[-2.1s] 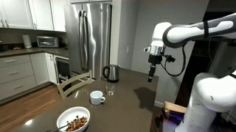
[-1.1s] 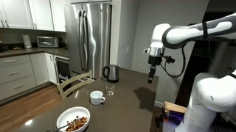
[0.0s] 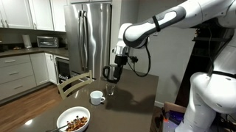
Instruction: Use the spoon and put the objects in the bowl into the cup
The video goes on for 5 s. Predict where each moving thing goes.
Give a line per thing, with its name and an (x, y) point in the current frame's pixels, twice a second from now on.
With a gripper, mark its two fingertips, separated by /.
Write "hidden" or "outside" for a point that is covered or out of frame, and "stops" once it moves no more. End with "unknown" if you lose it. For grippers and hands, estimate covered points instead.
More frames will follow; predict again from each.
gripper: (118, 80)/(115, 83) (100, 84)/(96, 88) (84, 90)/(83, 95) (72, 102)/(75, 108) (64, 118)/(69, 125) (57, 124)/(63, 131) (54, 130)/outside outside outside (51, 130)/outside (51, 123)/(55, 129)

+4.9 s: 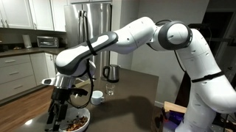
white bowl of snack mix: (73, 120) (74, 120) (75, 120) (76, 120) (78, 120) (78, 120) (78, 120) (80, 119) (81, 119) stops
metal spoon: (62, 126) (63, 126) (64, 125) (65, 124) (68, 125) (68, 126) (71, 127) (77, 128) (83, 126) (87, 124) (90, 121)
gripper: (50, 124)/(56, 131) (53, 124)/(57, 130) (54, 126)/(58, 131) (58, 125)/(62, 130) (60, 126)/(63, 130) (56, 130)/outside outside outside (79, 129)/outside (84, 129)/outside (88, 129)/outside

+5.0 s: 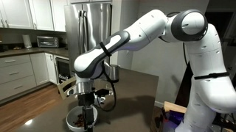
metal spoon: (90, 121) (94, 115) (95, 113) (95, 113) (95, 113) (95, 113) (95, 113) (95, 113) (94, 113) stops
gripper: (88, 129)/outside (102, 121)/(103, 126) (108, 110)/(111, 117) (115, 103)/(117, 109) (115, 107)/(115, 111) (106, 110)/(106, 115) (104, 113)/(104, 118) (106, 117)/(106, 123) (106, 120)/(108, 128) (108, 116)/(111, 125) (107, 111)/(108, 120)

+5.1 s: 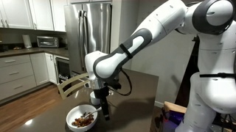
gripper: (107, 110)/(108, 119) (107, 104)/(107, 114) (107, 104)/(105, 113) (107, 103)/(103, 111) (108, 103)/(100, 108) (106, 103)/(98, 106) (105, 105)/(97, 107) (102, 106)/(92, 106) (102, 109)/(91, 106) (103, 113)/(92, 109) (104, 112)/(93, 108)

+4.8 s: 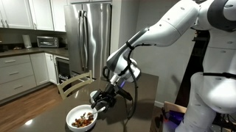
metal spoon: (94, 113) (94, 113) (94, 114) (92, 118) stops
gripper: (104, 112)/(93, 108) (103, 112)/(92, 108) (101, 113)/(92, 109) (97, 113)/(94, 112) (100, 112)/(93, 110) (99, 109)/(89, 106) (88, 110)/(78, 105) (91, 129)/(82, 123) outside outside outside

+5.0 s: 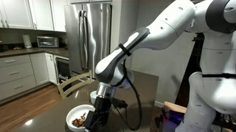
metal spoon: (93, 118) (93, 118) (93, 115) (92, 113) (91, 112) (89, 107) stops
gripper: outside outside (101, 129)/outside (103, 125)/outside (102, 119)/(93, 129) (103, 112)/(94, 120) (104, 108)/(94, 116) (105, 103)/(95, 109) (103, 103)/(93, 104) (102, 103)/(92, 104) (100, 104)/(90, 104)

